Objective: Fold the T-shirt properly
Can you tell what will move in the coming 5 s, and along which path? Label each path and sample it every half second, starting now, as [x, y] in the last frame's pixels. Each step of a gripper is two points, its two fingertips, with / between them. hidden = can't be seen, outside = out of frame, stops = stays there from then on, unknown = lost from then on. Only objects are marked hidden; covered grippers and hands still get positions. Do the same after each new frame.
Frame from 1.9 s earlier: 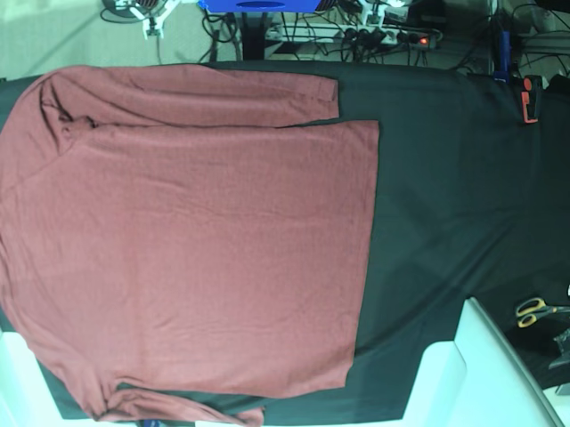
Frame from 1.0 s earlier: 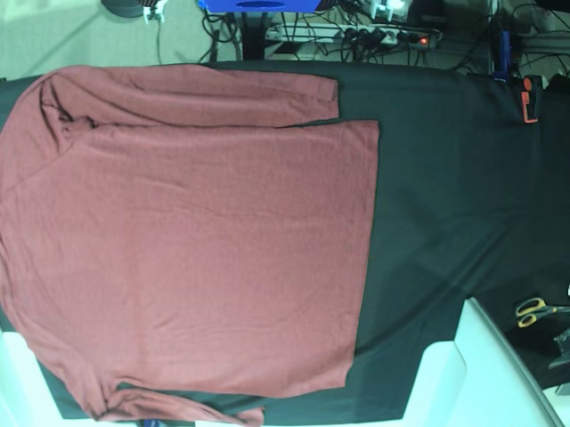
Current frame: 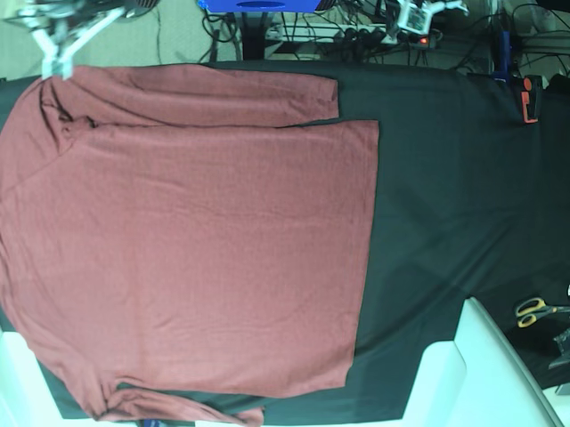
dusty red long-sleeved T-shirt: [178, 235] [178, 235] [178, 235] [178, 235] [178, 235] [178, 235] [178, 235] [178, 235] [178, 235] [177, 236] [178, 247]
robot's left gripper: [395, 36]/[395, 36] [415, 104]/[384, 99] [372, 93]/[344, 90] [353, 96]/[326, 94] [337, 97]/[320, 96] [322, 97]/[320, 97] [321, 96]/[319, 96] [320, 95]/[319, 95] [308, 94]/[306, 93] [303, 117]/[301, 117] [322, 146]/[320, 146]
robot's right gripper: [74, 45]/[74, 45] [39, 125]/[15, 124] [33, 113]/[0, 102] [30, 110]/outside [24, 118]/outside [27, 126]/outside [26, 126]/[3, 111] [21, 113]/[20, 112] [20, 115]/[19, 115] [10, 131]/[10, 131] [8, 152]/[7, 152]

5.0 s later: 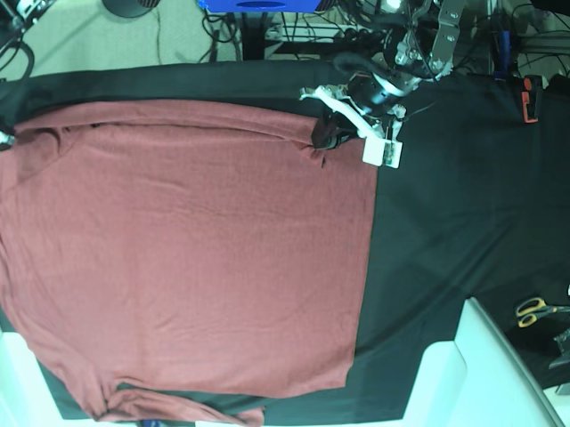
dusty red long-sleeved T-shirt: [178, 247] [179, 250] [179, 253] [180, 257] stops
robot's left gripper: [322, 146]/[320, 146] [320, 165]/[318, 165] [320, 173]/[318, 173] [327, 193]/[326, 194] [331, 210]/[329, 210] [336, 214]/[334, 214] [353, 216]/[318, 223] [393, 148]/[356, 147] [384, 111]/[366, 112] stops
robot's right gripper: [8, 152]/[7, 152] [15, 173]/[15, 173] [12, 190]/[11, 190] [12, 204]/[11, 203] [32, 213]/[32, 213] [27, 235]/[12, 222] [3, 240]/outside outside outside outside outside

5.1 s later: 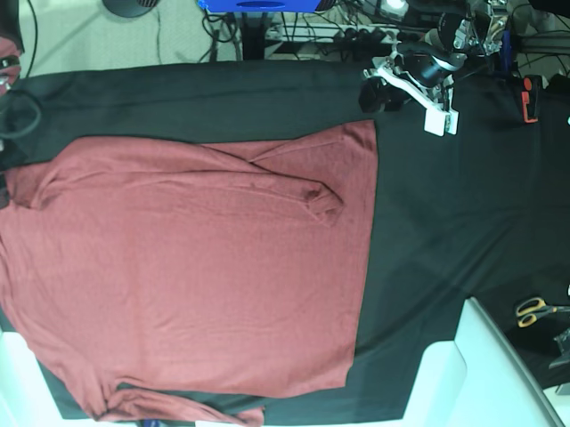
robot's left gripper: [385, 110]/[368, 111] [397, 102]/[382, 107] [387, 99]/[374, 106] [389, 113]/[375, 120] [405, 121]/[376, 136] [391, 131]/[367, 149] [384, 131]/[360, 149] [370, 132]/[355, 144] [368, 133]/[355, 144] [364, 129]/[363, 130] [383, 132]/[382, 133]
robot's right gripper: outside [3, 203]/[3, 202] [4, 202]/[4, 202] [4, 196]/[4, 195] [3, 195]/[3, 195] [3, 195]/[3, 195] [3, 196]/[3, 195] [3, 196]/[3, 195] [3, 195]/[3, 195] [7, 193]/[6, 193] outside

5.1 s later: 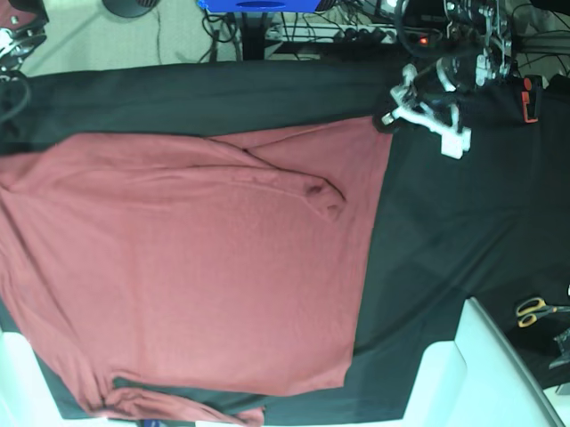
dusty red long-sleeved T-shirt: [182, 255] [183, 238] [182, 228] [181, 219] [180, 217] [178, 221] [177, 223] [175, 243] stops
robot's left gripper: [386, 126]/[385, 127] [395, 110]/[394, 110] [395, 83]/[394, 83] [395, 81]/[394, 81] [395, 91]/[394, 91] [391, 112]/[390, 113] [385, 130]/[384, 130] [395, 149]/[395, 149] [396, 167]/[395, 167] [398, 170]/[398, 171] [398, 172]/[398, 172]

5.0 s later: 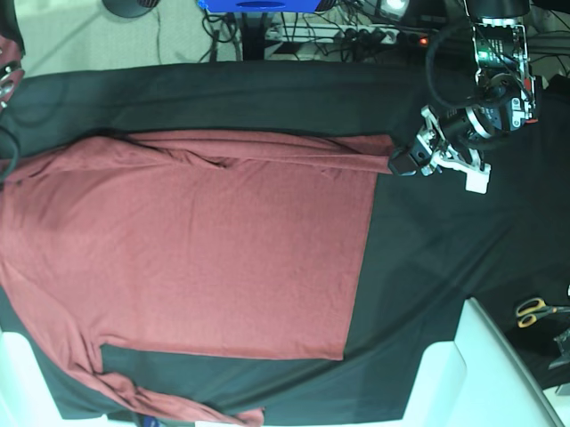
robot's left gripper: [398, 172]/[398, 172] [400, 190]/[400, 190] [395, 184]/[395, 184] [404, 179]/[389, 199] [454, 187]/[441, 209] [460, 157]/[460, 157] [464, 113]/[464, 113] [460, 115]/[460, 115] [472, 114]/[471, 114] stops
robot's right gripper: outside outside [1, 195]/outside outside outside [6, 172]/[6, 172] [95, 137]/[95, 137] [104, 155]/[104, 155] [96, 197]/[95, 196] [12, 170]/[12, 170] [9, 149]/[9, 149]

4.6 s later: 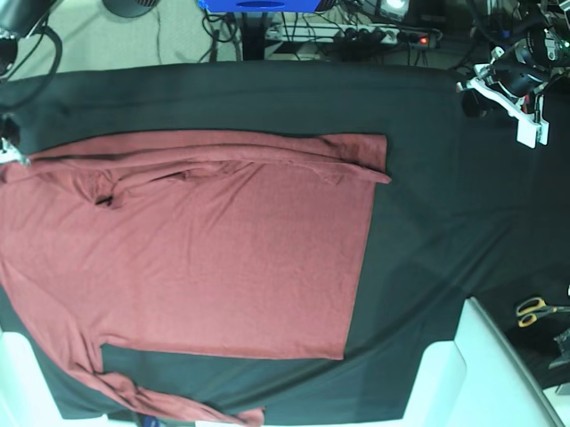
robot's right gripper: [10, 154]/[10, 154] [5, 154]/[5, 154] [8, 174]/[8, 173] [10, 192]/[10, 192] [5, 225]/[5, 224] outside outside outside outside outside outside

